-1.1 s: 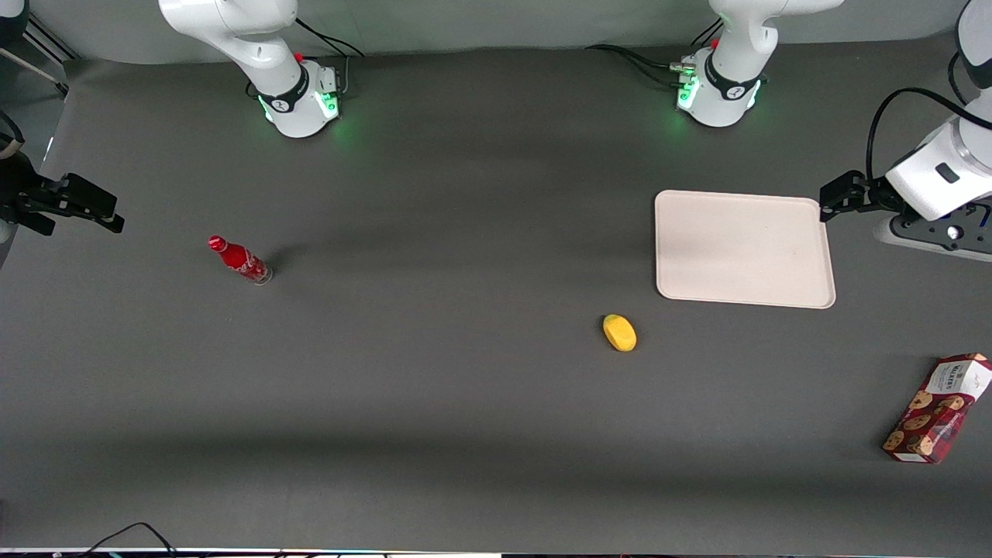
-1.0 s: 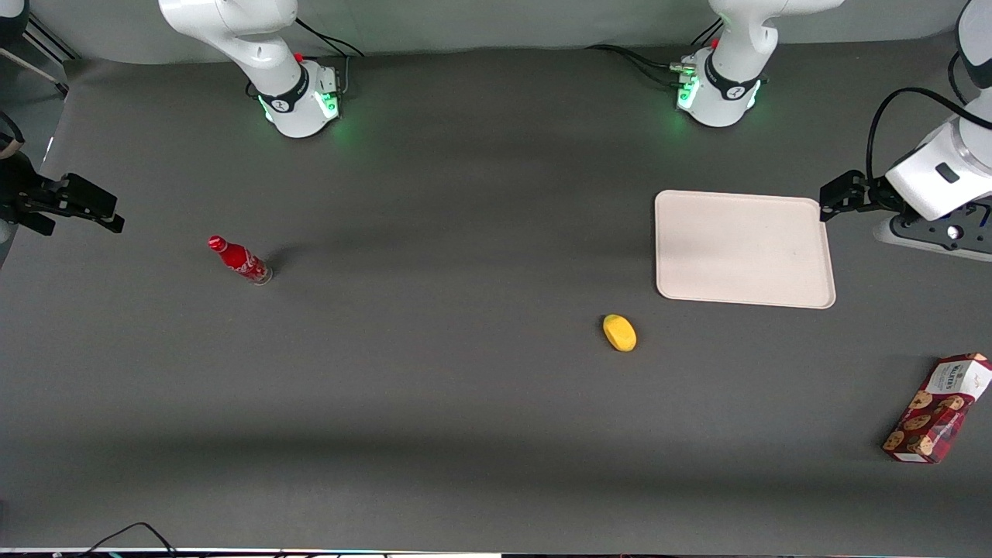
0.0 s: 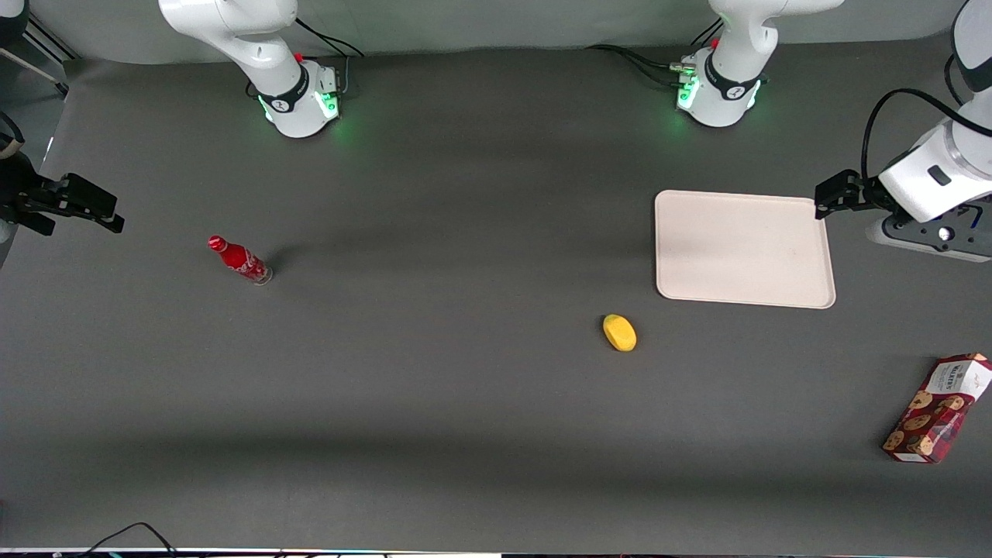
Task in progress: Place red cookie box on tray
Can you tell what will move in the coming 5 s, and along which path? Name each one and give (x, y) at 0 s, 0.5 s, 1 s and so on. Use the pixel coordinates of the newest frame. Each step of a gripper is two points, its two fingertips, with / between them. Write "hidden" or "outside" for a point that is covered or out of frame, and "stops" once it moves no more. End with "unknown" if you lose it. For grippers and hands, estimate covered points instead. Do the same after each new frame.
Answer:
red cookie box: (938, 408) (938, 408) (938, 408) (938, 408) (938, 408) (938, 408) (937, 407) (934, 405) (937, 391) (958, 331) (981, 251)
gripper: (820, 214)/(884, 226) (871, 240)/(938, 252) (948, 292)/outside (957, 351)/outside (934, 381)/(989, 418) (926, 389)/(979, 424) (908, 382)/(953, 416) (915, 389)/(944, 412) (930, 390)/(935, 394) (961, 329)/(967, 331) (990, 240)/outside

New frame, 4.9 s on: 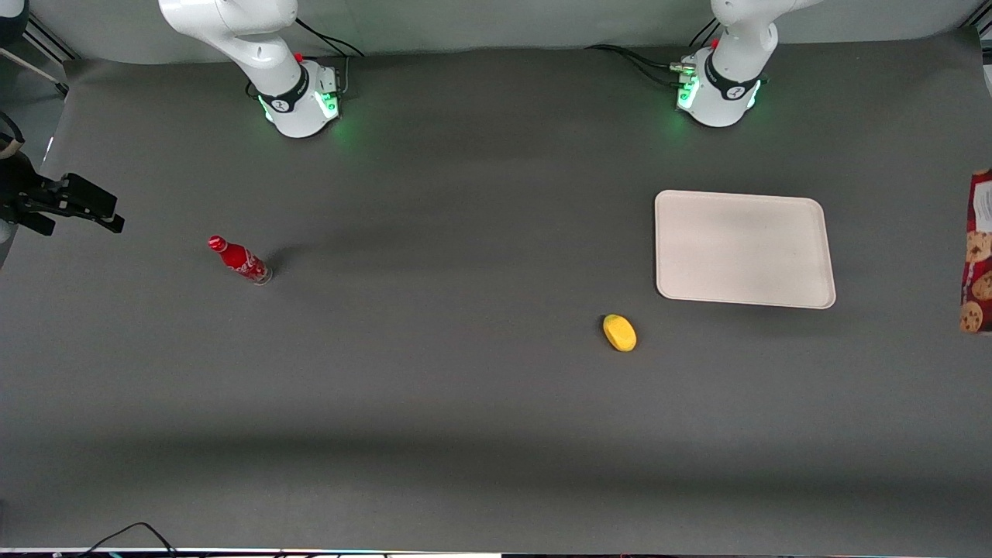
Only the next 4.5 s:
red cookie box: (986, 253) (958, 243) (876, 236) (837, 236) (819, 245) (815, 244) stops
gripper: outside (947, 241)/(953, 242) (862, 233)/(866, 233) (829, 233)/(834, 233) (813, 242)/(817, 243) (805, 241)/(819, 242) (807, 241)/(850, 243) (858, 260)/(915, 265) (839, 238)/(904, 247) (832, 218)/(897, 228)

